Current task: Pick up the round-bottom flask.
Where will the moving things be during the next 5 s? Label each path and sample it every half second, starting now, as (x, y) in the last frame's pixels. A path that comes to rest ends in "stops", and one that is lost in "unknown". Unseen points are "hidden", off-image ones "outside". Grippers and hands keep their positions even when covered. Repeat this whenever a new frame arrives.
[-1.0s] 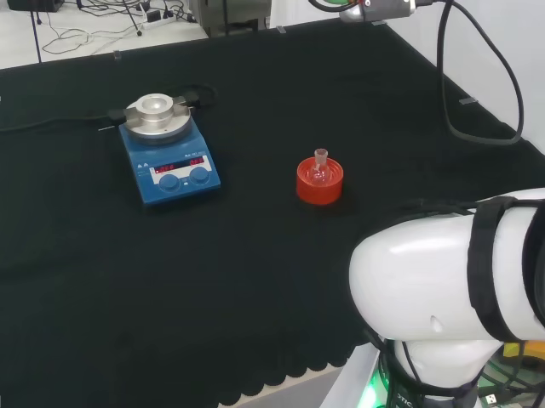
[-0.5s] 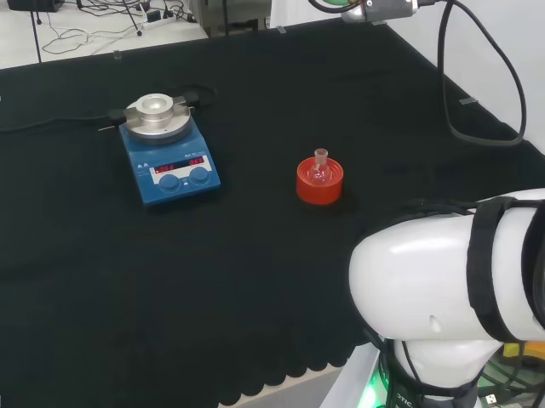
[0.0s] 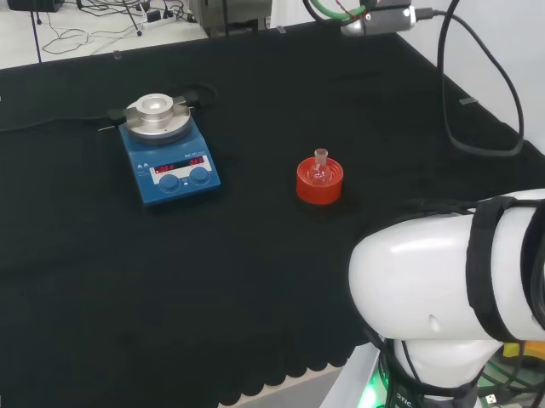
robot's hand: outside outside (315, 25) (326, 56) (323, 102) (324, 137) (325, 140) (318, 154) (322, 159) stops

